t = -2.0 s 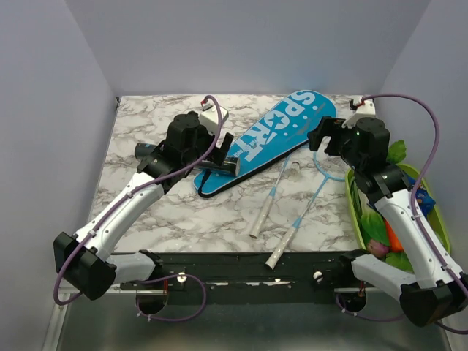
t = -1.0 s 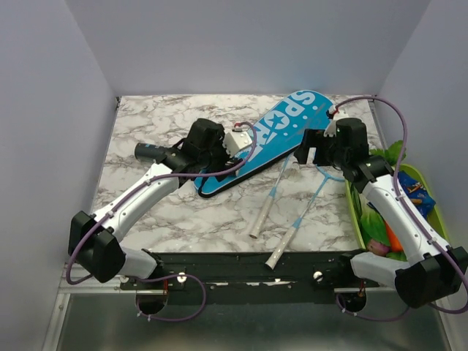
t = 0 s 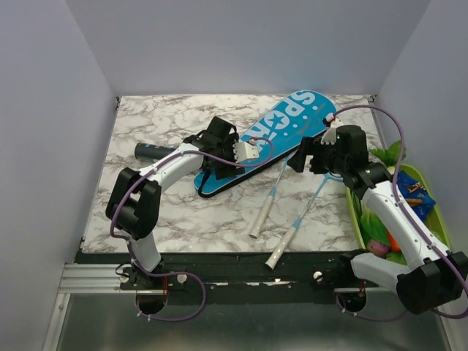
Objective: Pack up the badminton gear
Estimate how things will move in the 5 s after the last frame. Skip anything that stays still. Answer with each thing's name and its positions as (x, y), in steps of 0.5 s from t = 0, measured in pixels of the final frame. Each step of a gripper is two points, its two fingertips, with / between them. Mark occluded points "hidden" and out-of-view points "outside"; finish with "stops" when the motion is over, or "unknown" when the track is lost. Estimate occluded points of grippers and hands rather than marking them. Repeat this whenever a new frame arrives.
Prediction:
black shuttlecock tube: (187, 159) (187, 159) (187, 164) (187, 169) (190, 188) (192, 210) (191, 222) stops
clear plastic tube lid: hidden hidden hidden hidden hidden (241, 177) (240, 187) (241, 188) stops
robot's left gripper: (226, 152)/(229, 174) (223, 154)/(226, 175) (222, 157)/(225, 172) (219, 153)/(225, 168) (226, 158)/(236, 174) (222, 187)/(234, 201) (226, 192)/(235, 207) stops
robot's right gripper: (289, 162)/(309, 162) (287, 163)/(307, 163) (284, 165)/(303, 165) (284, 164)/(303, 164) (288, 166)/(307, 163) (275, 182)/(287, 177) (254, 185)/(260, 182) (244, 187)/(247, 185) (240, 189)/(242, 188) (239, 190)/(239, 190) (238, 189)/(238, 189)

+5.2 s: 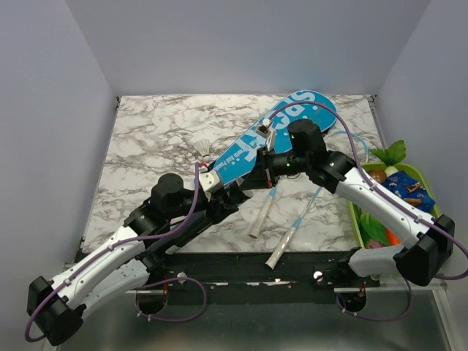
white shuttlecock: hidden hidden hidden hidden hidden hidden hidden hidden hidden (295, 145) (281, 165)
clear plastic tube lid: (244, 187) (256, 179) (276, 184) (287, 205) (289, 210) stops
robot's left gripper: (229, 190)/(238, 207) (230, 190)/(239, 208) (226, 187)/(236, 204) (223, 184)/(234, 200) (224, 185)/(235, 201) (224, 185)/(235, 202) (225, 185)/(235, 202) (226, 186)/(236, 203) (226, 186)/(236, 203) (229, 189)/(238, 206) (244, 205)/(249, 223)
robot's right gripper: (240, 188)/(240, 188) (249, 183)/(249, 183) (274, 182)/(274, 182) (283, 202)/(283, 202) (274, 195)/(290, 196) (279, 176)/(294, 185) (283, 167)/(295, 179) (287, 160)/(294, 170) (295, 166)/(295, 166) (295, 149)/(295, 149) (282, 163)/(282, 163)

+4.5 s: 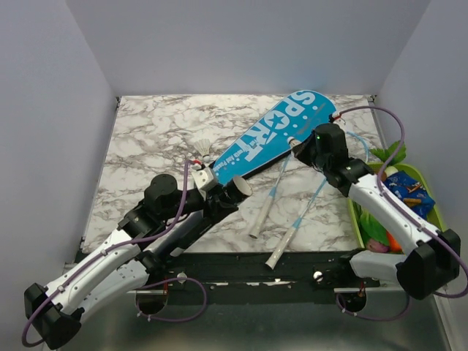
black shuttlecock tube: (195, 224) (200, 230) (202, 233) (202, 233) (201, 233) (200, 233) (200, 233) (199, 232) (188, 219) (172, 209) (173, 208)
white shuttlecock: (295, 145) (280, 166) (271, 187) (263, 203) (255, 209) hidden hidden hidden hidden hidden hidden
robot's left gripper: (230, 190)/(239, 207) (244, 206)/(249, 224) (245, 208)/(249, 227) (243, 208)/(248, 227) (242, 208)/(247, 227) (242, 208)/(246, 227) (241, 208)/(246, 228) (239, 204)/(244, 225) (215, 180)/(229, 195) (183, 166)/(203, 174) (180, 166)/(201, 173)
robot's right gripper: (294, 148)/(294, 148) (282, 165)/(282, 165) (282, 191)/(282, 191) (275, 207)/(275, 207) (262, 209)/(262, 209) (246, 216)/(246, 216) (244, 219)/(245, 216) (258, 189)/(264, 182) (242, 144)/(257, 142) (218, 135)/(233, 136) (204, 148)/(218, 149)

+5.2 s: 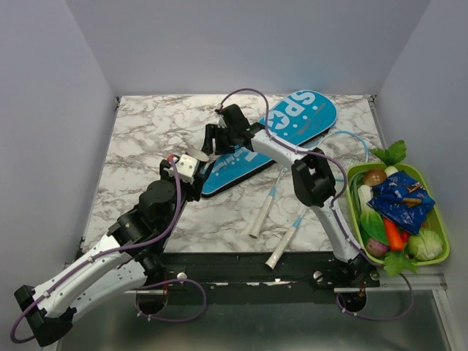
white shuttlecock: (204, 149) (204, 149) (204, 149) (204, 149) (204, 149) (204, 149) (205, 148) (222, 150) hidden hidden (284, 203)
robot's right gripper: (202, 154)/(215, 154) (199, 156)/(213, 155) (198, 157)/(210, 156) (199, 159)/(210, 158) (200, 160)/(209, 160) (202, 160)/(207, 160) (208, 159)/(213, 159) (248, 177)/(253, 178) (279, 210)/(284, 213) (273, 199)/(284, 209) (276, 178)/(295, 180)

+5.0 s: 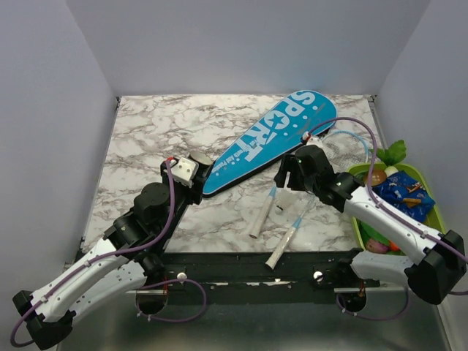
black shuttlecock tube: (175, 208) (176, 209) (177, 210) (178, 210) (184, 215) (197, 226) (200, 228) (199, 229) stops
white shuttlecock: (284, 203) (284, 203) (282, 205) (282, 204) (282, 190) (277, 169) (266, 177) (255, 189) (249, 195) hidden hidden
robot's left gripper: (186, 168)/(206, 177) (189, 168)/(208, 178) (190, 169)/(209, 179) (190, 169)/(209, 179) (204, 174)/(221, 186) (234, 194)/(243, 212) (241, 199)/(247, 217) (240, 198)/(246, 216) (237, 198)/(244, 216) stops
robot's right gripper: (277, 177)/(296, 179) (279, 189)/(294, 188) (276, 192)/(286, 191) (281, 195)/(281, 195) (285, 174)/(285, 174) (284, 161)/(284, 161) (270, 168)/(270, 168) (260, 183)/(260, 183) (246, 196)/(246, 196) (233, 202)/(233, 202) (238, 199)/(241, 197)

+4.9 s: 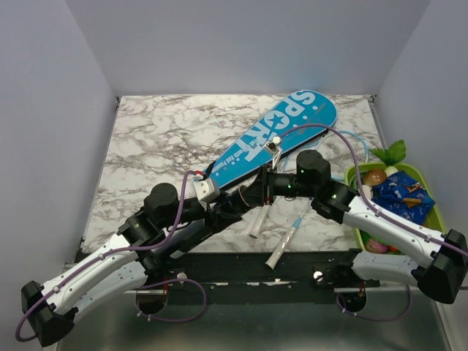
black shuttlecock tube: (196, 230) (197, 229) (197, 229) (197, 229) (197, 229) (197, 229) (198, 229) (199, 230) (201, 230) (203, 234) (203, 236)
clear plastic tube lid: (292, 210) (292, 210) (292, 210) (292, 210) (292, 210) (294, 209) (293, 202) (288, 192) (283, 181) (272, 192) (262, 202)
robot's left gripper: (235, 198)/(242, 217) (235, 197)/(242, 216) (234, 196)/(242, 215) (232, 194)/(240, 213) (232, 194)/(240, 213) (232, 194)/(240, 213) (232, 194)/(240, 213) (232, 193)/(241, 212) (241, 200)/(247, 219) (245, 210)/(248, 230) (245, 211)/(248, 231)
robot's right gripper: (235, 200)/(237, 199) (256, 187)/(265, 183) (285, 189)/(297, 190) (293, 200)/(300, 202) (291, 201)/(296, 202) (293, 202)/(294, 202) (292, 202)/(292, 202) (287, 178)/(287, 178) (280, 183)/(280, 183) (271, 198)/(271, 198) (262, 210)/(262, 210)

